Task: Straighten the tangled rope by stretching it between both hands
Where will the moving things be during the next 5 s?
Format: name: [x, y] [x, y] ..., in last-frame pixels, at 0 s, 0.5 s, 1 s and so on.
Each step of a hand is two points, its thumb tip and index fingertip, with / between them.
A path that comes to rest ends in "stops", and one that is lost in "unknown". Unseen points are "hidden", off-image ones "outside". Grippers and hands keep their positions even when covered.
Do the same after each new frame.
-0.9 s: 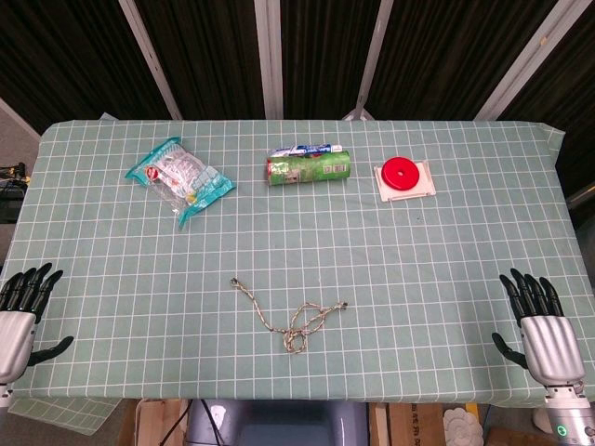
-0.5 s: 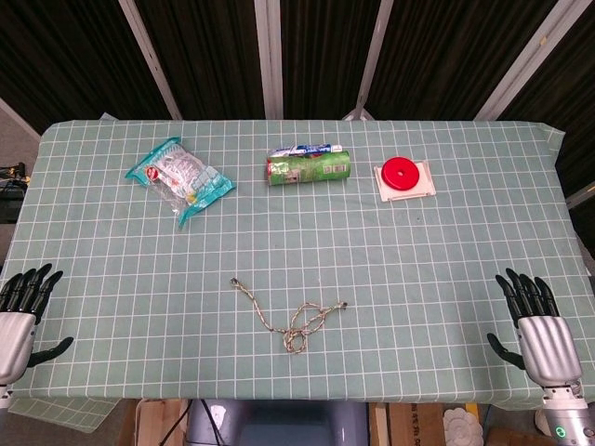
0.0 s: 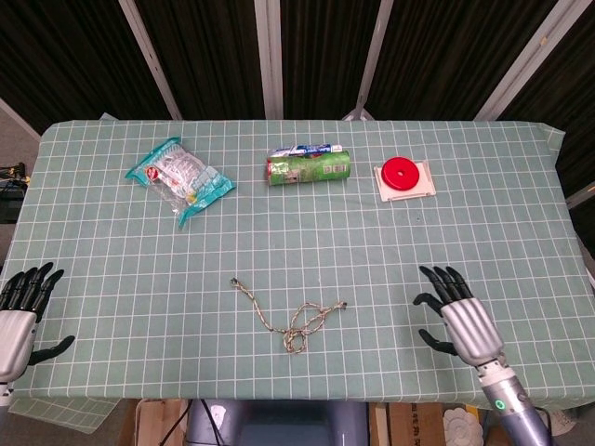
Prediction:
beige braided rope: [291, 321] [291, 321] [291, 321] [291, 321] [291, 321] [291, 321] [292, 321] [295, 321] [301, 317] [305, 314] [307, 313]
left robot hand: [74, 337]/[63, 270] [75, 337]/[65, 270] [76, 337]/[66, 270] [76, 336]/[66, 269] [76, 336]/[66, 269] [77, 336]/[67, 269] [110, 324]/[110, 273] [186, 302]/[193, 276] [243, 301]/[249, 290] [258, 306]/[262, 300] [259, 306]/[262, 302]
right robot hand: [420, 331]/[415, 303] [354, 327]/[351, 310] [335, 324]/[333, 311] [326, 320]/[324, 310] [323, 318]/[322, 311] [323, 317]/[322, 311] [327, 315]/[326, 310] [333, 313]/[332, 309] [343, 309]/[342, 305] [349, 305]/[348, 300] [351, 304]/[350, 299]

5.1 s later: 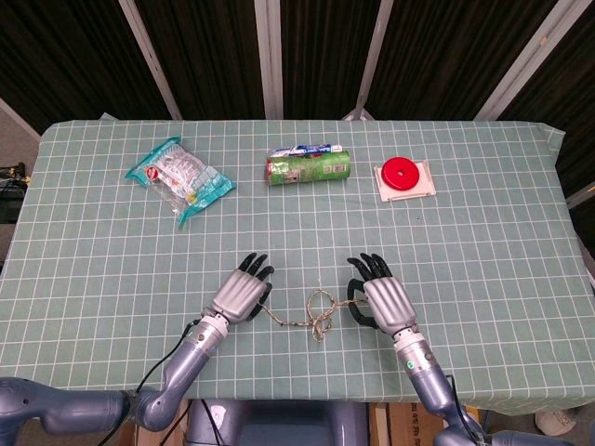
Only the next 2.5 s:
beige braided rope: [308, 313] [310, 301] [289, 279] [284, 283] [286, 287] [278, 289]
left robot hand: [259, 306]/[261, 303] [233, 288]/[235, 283] [146, 265]/[145, 260] [123, 282]/[123, 277] [129, 294]/[129, 280] [111, 315]/[110, 266]
right robot hand: [351, 304]/[351, 299] [371, 295]/[371, 290] [430, 282]/[431, 277] [450, 287]/[450, 281] [458, 289]/[456, 275] [471, 294]/[471, 253]

